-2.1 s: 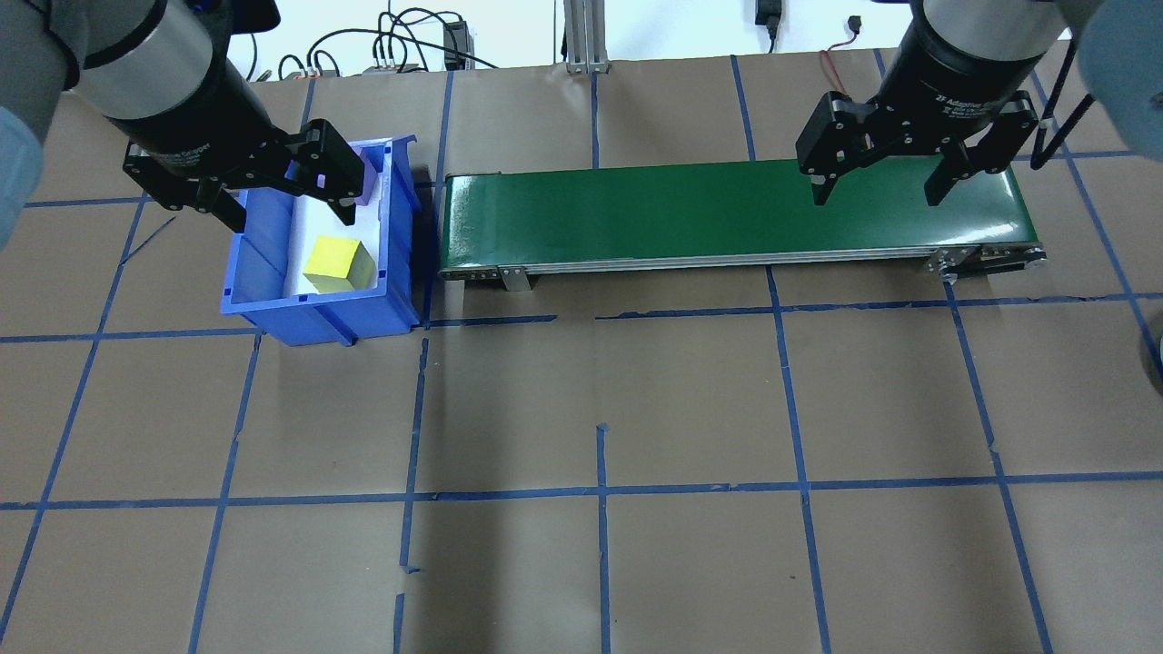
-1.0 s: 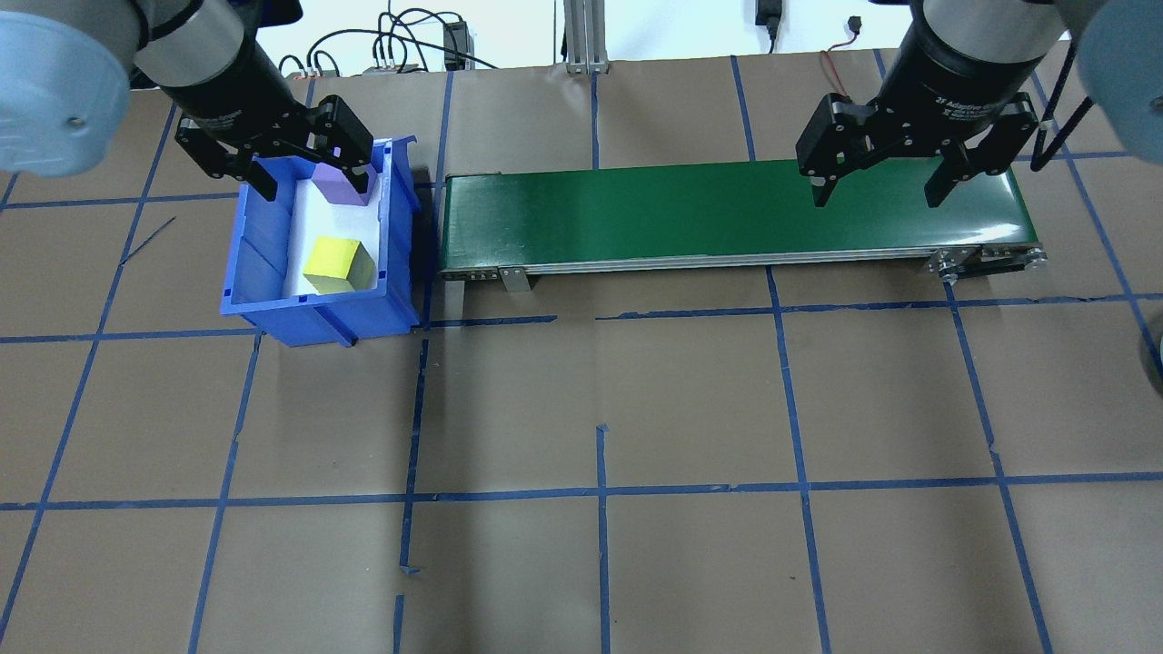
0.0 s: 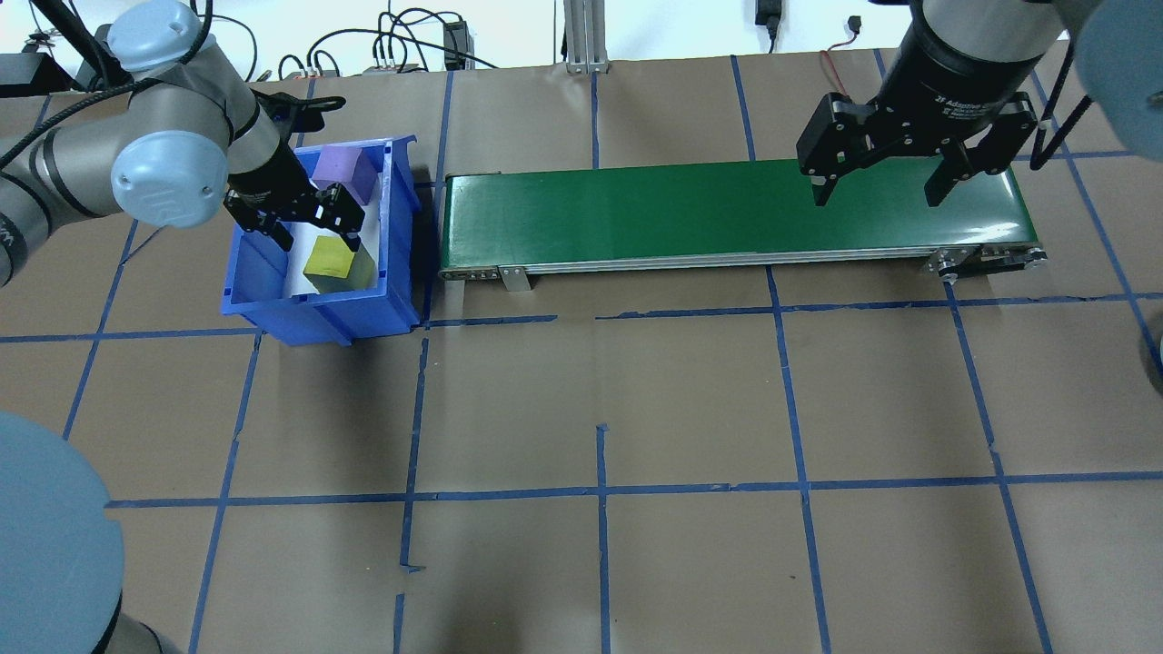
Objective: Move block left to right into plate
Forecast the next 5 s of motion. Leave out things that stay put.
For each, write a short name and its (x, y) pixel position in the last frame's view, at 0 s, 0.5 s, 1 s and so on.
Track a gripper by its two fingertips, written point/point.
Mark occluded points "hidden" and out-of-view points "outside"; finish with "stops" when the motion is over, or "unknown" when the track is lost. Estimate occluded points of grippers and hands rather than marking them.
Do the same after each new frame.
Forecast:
yellow block: (338, 265) (337, 265) (323, 229) (334, 167) (420, 171) (505, 202) (533, 212) (557, 210) (580, 209) (604, 208) (628, 207)
robot's left gripper: (291, 245)/(354, 246) (325, 274)/(356, 276) (324, 250)/(345, 251) (302, 163)/(328, 162) (443, 168)/(486, 167) (469, 198)/(535, 200) (453, 168)/(523, 169) (328, 140)/(398, 142) (282, 135)/(346, 138) (314, 162)/(370, 164) (342, 176)/(366, 178)

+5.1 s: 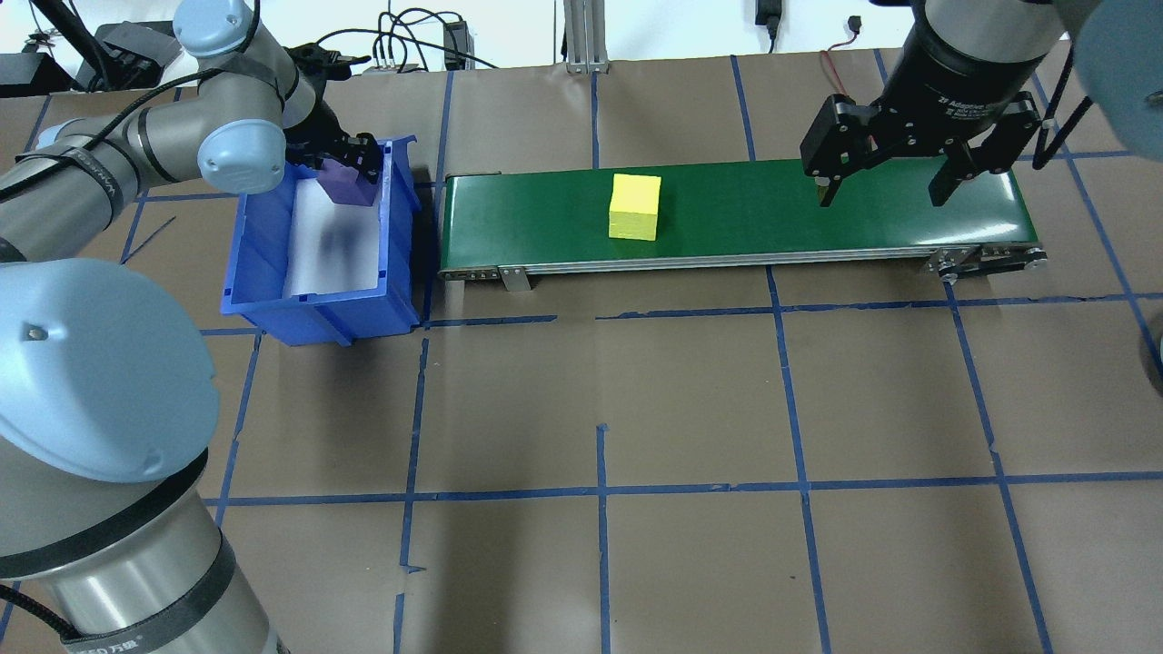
yellow block: (634, 207) (659, 205) (684, 203) (708, 203) (732, 202) (755, 200) (781, 198) (805, 197) (831, 196) (856, 195) (872, 194)
purple block: (349, 176) (331, 141) (373, 132) (460, 176) (487, 206) (508, 206) (532, 204) (555, 202) (581, 202) (604, 200) (620, 199)
robot's left gripper: (342, 176)/(365, 178) (316, 134)/(342, 136) (362, 118)/(390, 122) (460, 177)/(495, 186) (451, 185)/(513, 198) (403, 164)/(480, 177) (323, 207)/(418, 221) (264, 227)/(365, 235) (221, 198)/(323, 199) (198, 202)/(300, 201) (200, 203)/(301, 201)
robot's right gripper: (825, 198)/(930, 198) (825, 198)/(930, 198) (825, 198)/(931, 198) (828, 197)/(933, 197) (833, 195)/(938, 196) (869, 181)/(974, 184) (975, 134)/(1079, 141) (985, 131)/(1072, 133) (923, 142)/(992, 145) (879, 145)/(938, 158) (856, 165)/(907, 185)

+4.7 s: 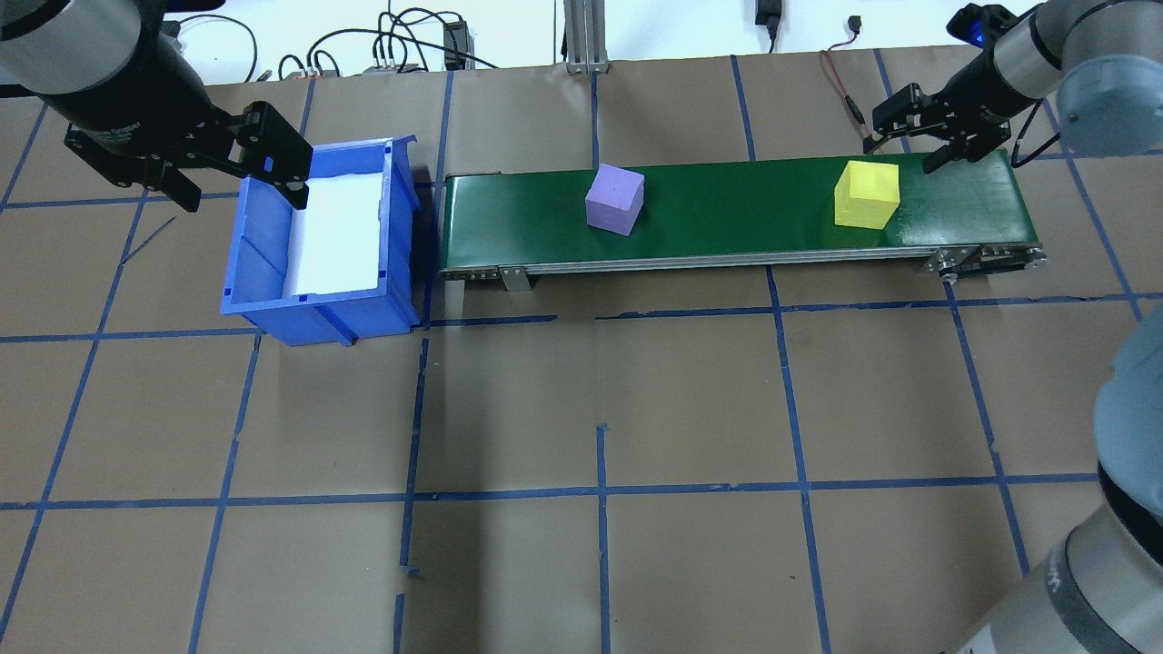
yellow block: (867, 194) (881, 195) (920, 196) (954, 191) hidden hidden hidden hidden hidden hidden hidden
purple block: (614, 200) (629, 198) (664, 196) (681, 196) (712, 195) (738, 193) (762, 193) (789, 191) (811, 189) (838, 189) (862, 188)
robot's right gripper: (865, 150)/(922, 169) (864, 193)/(899, 205) (905, 208)/(920, 211) (1019, 214)/(1035, 215) outside outside outside outside outside (1033, 207)/(1114, 227) (929, 146)/(995, 175)

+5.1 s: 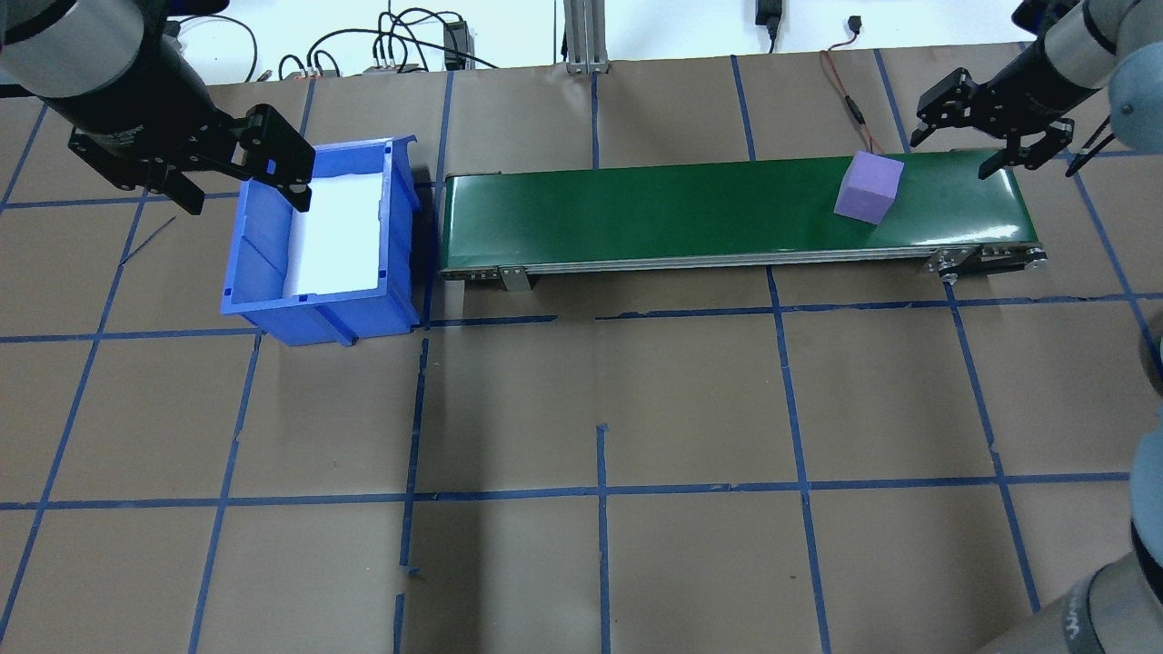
purple block: (869, 187) (893, 188) (915, 189) (938, 189) (1116, 234) hidden hidden hidden hidden hidden hidden
robot's right gripper: (913, 142)/(977, 173) (882, 147)/(940, 180) (894, 186)/(911, 193) (945, 196)/(959, 199) (1134, 259)/(1149, 258) outside outside outside (1072, 208)/outside (852, 189)/(954, 196) (805, 188)/(909, 199)

